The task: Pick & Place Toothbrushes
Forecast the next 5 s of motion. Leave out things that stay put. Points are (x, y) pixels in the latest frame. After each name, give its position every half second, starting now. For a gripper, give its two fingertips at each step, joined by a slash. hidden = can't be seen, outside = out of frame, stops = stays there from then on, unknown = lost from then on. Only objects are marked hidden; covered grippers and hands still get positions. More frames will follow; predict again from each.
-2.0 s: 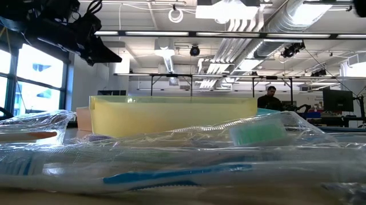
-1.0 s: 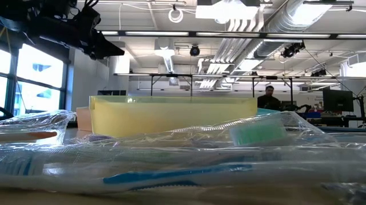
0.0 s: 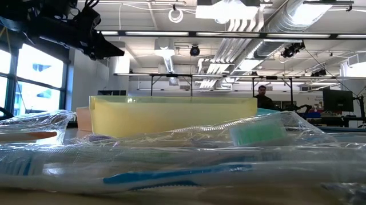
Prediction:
wrapped blue and white toothbrush: hidden hidden hidden hidden hidden (325, 71) (275, 59) (233, 50) (205, 44) (190, 42) (187, 39)
robot's left gripper: (124, 53)/(124, 53) (124, 53)/(124, 53) (123, 53)/(123, 53) (124, 53)/(124, 53) (124, 52)/(124, 52) (125, 48)/(125, 48) (125, 45)/(125, 45) (127, 47)/(127, 47) (142, 39)/(142, 39) (155, 35)/(154, 31) (169, 33)/(167, 28)
robot's right gripper: outside outside outside outside outside outside (288, 48)/(288, 48) (239, 55)/(239, 55) (207, 48)/(207, 48) (202, 45)/(202, 45) (197, 45)/(198, 45)

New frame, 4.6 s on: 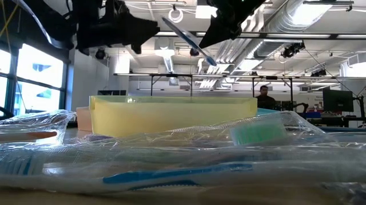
wrapped blue and white toothbrush: (189, 42) (186, 39) (186, 39) (186, 39) (186, 39) (187, 40) (189, 41) (191, 41) (191, 47) (177, 65) (178, 80)
robot's left gripper: (160, 28)/(158, 23) (169, 32)/(167, 27) (172, 30)/(172, 26) (172, 29)/(172, 24) (183, 31)/(183, 26) (185, 33)/(184, 29) (185, 32)/(185, 31) (185, 32)/(185, 32) (184, 36)/(184, 35) (171, 55)/(171, 55) (170, 67)/(171, 67)
robot's right gripper: (201, 46)/(201, 47) (197, 45)/(197, 45) (197, 45)/(197, 45) (197, 45)/(197, 45) (197, 44)/(197, 45) (198, 46)/(198, 46) (198, 46)/(198, 47) (197, 45)/(197, 45) (213, 31)/(218, 34) (236, 31)/(240, 35) (225, 55)/(229, 56)

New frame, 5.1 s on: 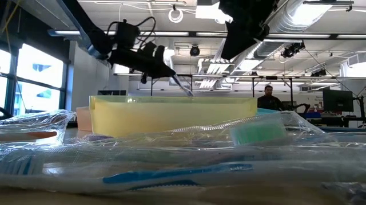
robot's left gripper: (173, 73)/(173, 73) (174, 98)/(174, 97) (172, 101)/(178, 99) (173, 100)/(179, 97) (174, 101)/(178, 99) (177, 101)/(177, 100) (178, 92)/(178, 92) (157, 70)/(157, 70) (127, 45)/(127, 45) (111, 33)/(111, 33) (106, 36)/(106, 36)
robot's right gripper: (224, 58)/(228, 59) (224, 59)/(228, 60) (224, 59)/(228, 60) (222, 58)/(226, 59) (222, 57)/(225, 58) (218, 53)/(222, 54) (222, 54)/(222, 54) (225, 40)/(225, 40) (240, 33)/(240, 33) (250, 28)/(250, 28) (253, 38)/(253, 38)

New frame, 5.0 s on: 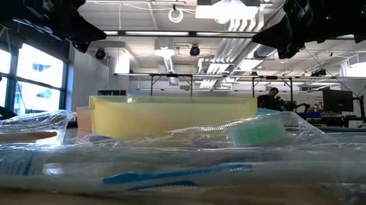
robot's left gripper: (106, 36)/(106, 36) (101, 24)/(101, 24) (75, 69)/(75, 69) (58, 87)/(56, 86) (41, 88)/(22, 79) (41, 87)/(22, 78) (19, 107)/outside (26, 115)/(4, 110) (27, 113)/(4, 107) (26, 115)/(3, 109) (5, 144)/outside
robot's right gripper: (253, 38)/(253, 38) (255, 44)/(255, 44) (255, 44)/(255, 44) (255, 44)/(255, 44) (255, 46)/(255, 46) (255, 48)/(255, 48) stops

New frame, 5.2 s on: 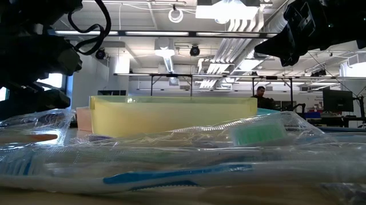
wrapped dark-handled toothbrush: (34, 124) (38, 124) (41, 118) (43, 87) (64, 49) (103, 19) (108, 44) (113, 70) (116, 88) (114, 96) hidden
robot's left gripper: (2, 145)/outside outside outside (3, 109)/outside (67, 60)/(66, 59) (107, 29)/(107, 30) (113, 51)/(113, 52) (114, 80)/(114, 80) (118, 91)/(118, 91) (116, 100)/(116, 100) (114, 113)/(114, 114)

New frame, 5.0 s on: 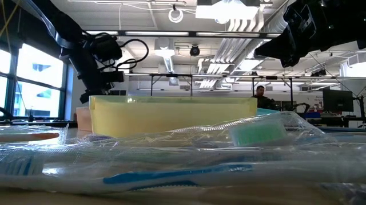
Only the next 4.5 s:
robot's left gripper: (114, 113)/(114, 114) (115, 113)/(114, 115) (115, 113)/(115, 114) (118, 98)/(118, 98) (123, 88)/(123, 88) (118, 70)/(118, 69) (113, 56)/(113, 56) (113, 56)/(113, 56) (111, 54)/(111, 54) (100, 43)/(100, 43)

